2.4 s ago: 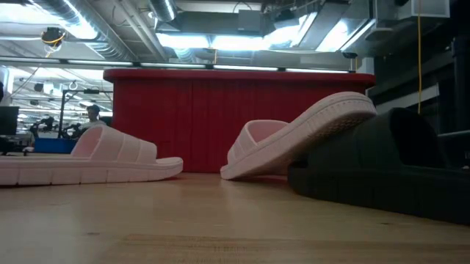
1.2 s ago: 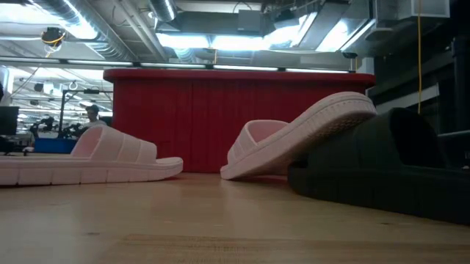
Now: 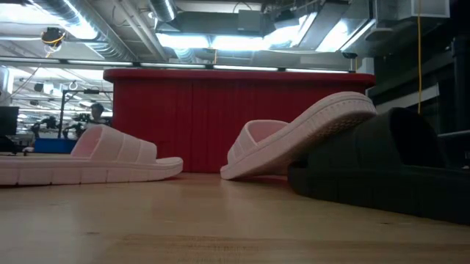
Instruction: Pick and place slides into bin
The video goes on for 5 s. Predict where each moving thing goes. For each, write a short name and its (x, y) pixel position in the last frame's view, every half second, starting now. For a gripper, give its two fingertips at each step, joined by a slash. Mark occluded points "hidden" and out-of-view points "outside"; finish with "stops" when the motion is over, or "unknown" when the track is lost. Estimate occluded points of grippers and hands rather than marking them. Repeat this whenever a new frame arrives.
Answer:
pink slide sandal: (88, 161) (88, 161) (88, 161) (88, 161) (88, 161) (88, 161) (88, 161) (87, 161) (79, 144) (95, 51) (150, 5)
robot's left gripper: outside outside outside (101, 57)/(84, 58) (96, 83)/(76, 86) (96, 101)/(75, 106) (105, 127)/(87, 134) (105, 132)/(99, 136) (96, 118)/(95, 119) (114, 25)/(114, 25) outside

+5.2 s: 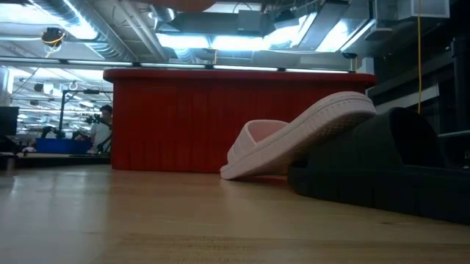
pink slide sandal: (176, 1) (170, 6) (180, 21) (189, 44) (195, 66) hidden hidden hidden hidden hidden hidden
robot's left gripper: outside outside (188, 4)/(188, 5) (187, 33)/(187, 33) (186, 73)/(186, 73) (185, 86)/(185, 86) (178, 108)/(178, 108) (178, 127)/(178, 127) (175, 130)/(175, 130) (171, 133)/(171, 134) (169, 133)/(169, 134)
robot's right gripper: outside outside outside outside (254, 7)/(254, 7) (255, 12)/(255, 12) (258, 16)/(258, 16) stops

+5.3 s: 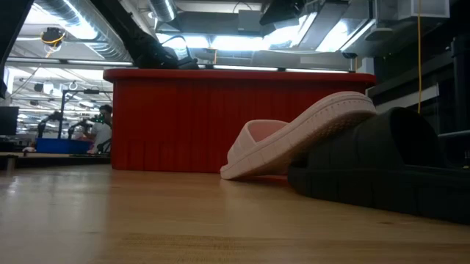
robot's left gripper: (168, 131)/(170, 135) (173, 121)/(175, 126) (167, 82)/(169, 87) (172, 19)/(172, 19) outside outside outside outside outside stops
robot's right gripper: (258, 17)/(258, 17) (258, 17)/(258, 17) (255, 12)/(255, 13) outside outside outside outside (266, 43)/(266, 46) (267, 93)/(264, 91) (264, 107)/(262, 104) (263, 111)/(261, 108)

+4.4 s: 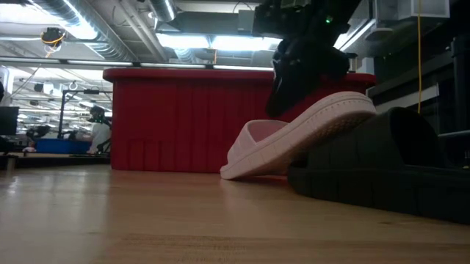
pink slide sandal: (296, 137) (296, 136) (296, 136) (296, 135) (256, 51) (215, 6) (231, 13) (233, 29) (240, 47) (227, 66) hidden
robot's left gripper: outside outside outside outside outside outside outside outside (169, 11)/(169, 11) (173, 24)/(173, 24) (172, 29)/(172, 29)
robot's right gripper: (264, 106)/(262, 102) (264, 108)/(262, 105) (257, 126)/(257, 121) (258, 124)/(258, 124) (227, 48)/(227, 49) outside outside (231, 17)/(231, 17) (237, 34)/(237, 33) (225, 55)/(225, 55) (219, 81)/(220, 80)

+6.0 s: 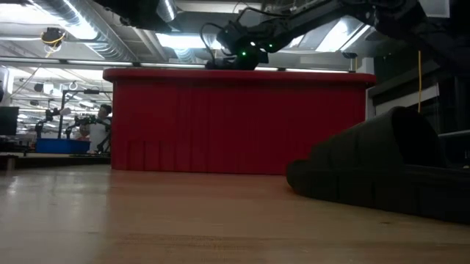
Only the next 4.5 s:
robot's right gripper: (217, 100)/(217, 100) (217, 113)/(217, 113) (216, 120)/(216, 120) (213, 122)/(214, 121) (213, 122)/(216, 121) (208, 120)/(212, 119) (204, 89)/(208, 88) (214, 74)/(215, 74) (210, 67)/(210, 67) (211, 66)/(211, 66)

